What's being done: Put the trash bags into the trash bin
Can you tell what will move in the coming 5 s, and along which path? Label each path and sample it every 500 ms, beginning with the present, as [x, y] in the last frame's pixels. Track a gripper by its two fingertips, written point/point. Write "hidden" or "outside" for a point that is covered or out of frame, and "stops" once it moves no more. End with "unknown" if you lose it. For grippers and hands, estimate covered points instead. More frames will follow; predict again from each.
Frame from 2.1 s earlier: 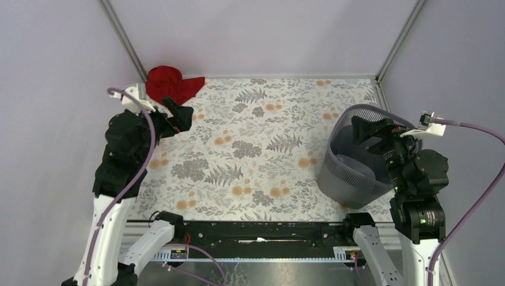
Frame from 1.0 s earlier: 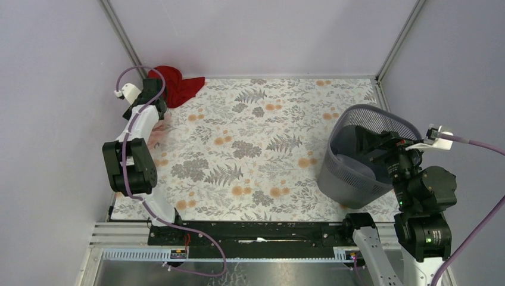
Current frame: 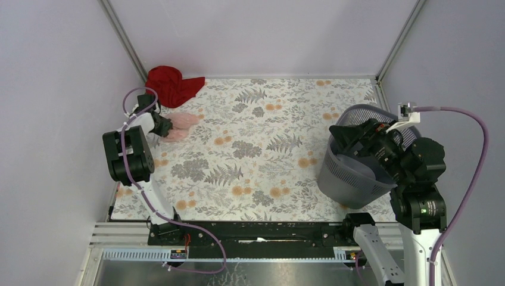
pink plastic trash bag: [178, 126] [231, 106] [244, 96] [250, 100] [257, 105] [268, 103] [268, 114] [243, 153] [238, 163] stops
robot's left gripper: [169, 132]/[171, 129] [216, 108]/[217, 107] [229, 90]/[229, 90] [240, 96]/[240, 96] [244, 101]/[244, 101] [245, 99]/[245, 99] [238, 100]/[239, 100] [208, 149]/[223, 150] [208, 167]/[222, 157] [209, 165]/[222, 157] [221, 156]/[221, 156]
robot's right gripper: [331, 125]/[350, 125] [319, 114]/[334, 119] [261, 112]/[279, 111] [264, 110]/[283, 95] [279, 104]/[279, 104] [308, 103]/[308, 103] [303, 116]/[303, 116] [264, 147]/[264, 147] [260, 161]/[260, 161] [259, 164]/[260, 164] [262, 169]/[265, 168]

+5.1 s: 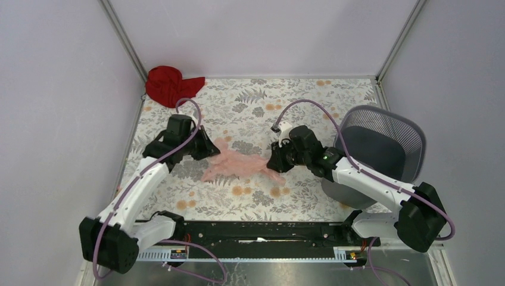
pink plastic trash bag: [238, 164] [227, 147] [229, 155] [228, 161] [219, 157] [220, 156] [222, 155] [223, 153] [231, 146] [238, 142] [234, 140]
robot's left gripper: [219, 151]/[219, 151] [191, 137]/[191, 137] [204, 142]/[204, 142] [205, 142]/[205, 142] [196, 145]/[196, 145] [192, 145]/[192, 145] [191, 149]/[191, 149] [181, 136]/[181, 136] [187, 146]/[204, 131] [191, 168]/[212, 159] [203, 151]/[220, 147]
robot's right gripper: [268, 166]/[269, 165] [276, 148]/[279, 146] [265, 163]/[281, 152] [246, 177]/[260, 164] [250, 180]/[266, 173] [256, 176]/[268, 172] [255, 165]/[264, 163] [264, 173]/[264, 173] [273, 161]/[273, 161] stops

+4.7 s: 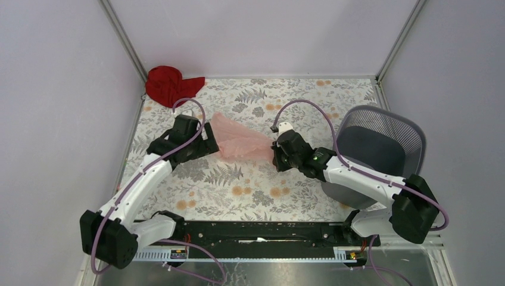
pink plastic trash bag: [239, 141] [230, 138] [221, 137] [205, 153] [218, 157] [231, 159] [238, 165] [240, 166] [241, 168] stops
robot's left gripper: [196, 155]/[217, 148] [210, 144]/[210, 144] [182, 125]/[182, 125] [188, 131]/[188, 131] [215, 135]/[215, 135] [217, 126]/[217, 126] [203, 147]/[203, 147] [182, 152]/[197, 144] [211, 147]/[229, 146] [250, 162]/[270, 169] [249, 167]/[270, 174]
robot's right gripper: [275, 162]/[275, 162] [277, 163]/[277, 163] [272, 159]/[276, 157] [264, 168]/[276, 160] [249, 187]/[259, 179] [251, 184]/[261, 177] [255, 181]/[268, 170] [257, 188]/[265, 180] [259, 185]/[272, 173] [272, 185]/[286, 170] [277, 190]/[291, 175]

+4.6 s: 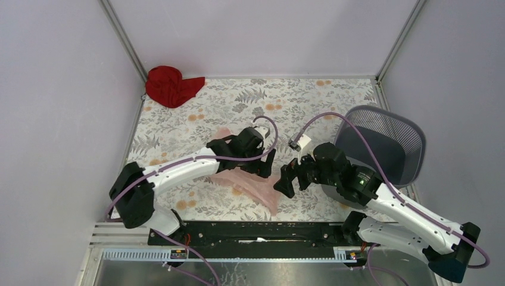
pink plastic trash bag: [242, 171] [244, 166] [246, 161] [242, 150] [237, 160] [237, 160] [225, 152] [222, 149] [234, 143] [243, 137] [245, 135]
robot's left gripper: [250, 165]/[270, 173] [251, 167]/[268, 172] [253, 164]/[253, 164] [244, 154]/[244, 154] [240, 159]/[240, 159] [240, 160]/[240, 160] [224, 142]/[224, 142] [212, 127]/[212, 127] [225, 118]/[235, 116] [197, 148]/[218, 143] [196, 148]/[217, 141]
robot's right gripper: [274, 186]/[289, 171] [277, 192]/[292, 177] [273, 191]/[288, 177] [260, 182]/[272, 166] [255, 176]/[262, 159] [250, 170]/[256, 157] [255, 162]/[255, 162] [260, 175]/[260, 175] [282, 157]/[282, 157] [290, 152]/[290, 152] [287, 153]/[287, 153]

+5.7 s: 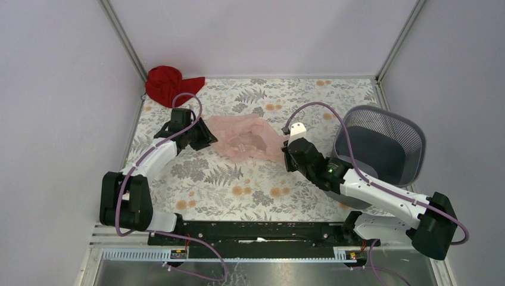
pink plastic trash bag: [245, 137] [234, 90] [220, 44] [219, 74] [220, 107] [220, 83] [215, 72] [227, 118] [231, 147] [228, 161] [226, 161]
robot's left gripper: [211, 143]/[217, 139] [213, 133]/[213, 133] [182, 78]/[182, 78] [213, 117]/[213, 117] [199, 110]/[199, 110] [190, 54]/[190, 54] [200, 122]/[200, 122] [197, 143]/[197, 143] [184, 120]/[184, 120] [195, 131]/[195, 131] [195, 139]/[195, 139]
robot's right gripper: [286, 156]/[286, 156] [276, 149]/[276, 149] [288, 84]/[288, 84] [256, 134]/[256, 134] [258, 120]/[258, 120] [258, 73]/[258, 73] [258, 140]/[258, 140] [266, 151]/[266, 151] [278, 123]/[278, 123] [272, 147]/[272, 147] [270, 136]/[270, 136]

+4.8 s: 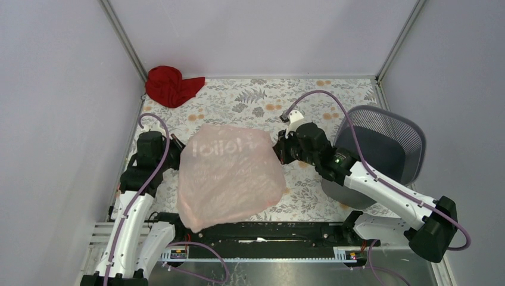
pink plastic trash bag: [228, 174] [223, 143] [231, 154] [219, 161] [220, 162] [213, 160] [178, 144] [150, 147] [168, 150] [201, 145] [179, 150]
grey mesh trash bin: [374, 156] [374, 156] [374, 156] [374, 156] [372, 155] [346, 144] [295, 129] [267, 127] [265, 128] [272, 135] [267, 136]
robot's left gripper: [197, 152]/[197, 152] [194, 107]/[194, 107] [202, 121]/[202, 121] [193, 118]/[193, 118] [197, 120]/[197, 120] [187, 121]/[187, 121] [140, 92]/[140, 92] [133, 76]/[133, 76] [146, 64]/[146, 64] [137, 65]/[137, 65] [121, 70]/[121, 70]
robot's right gripper: [272, 150]/[272, 150] [269, 116]/[269, 116] [276, 132]/[283, 128] [314, 129]/[344, 125] [318, 151]/[333, 149] [301, 148]/[303, 147] [261, 146]/[263, 145] [230, 154]/[243, 145] [234, 155]/[247, 144] [250, 156]/[250, 156] [241, 160]/[258, 143]

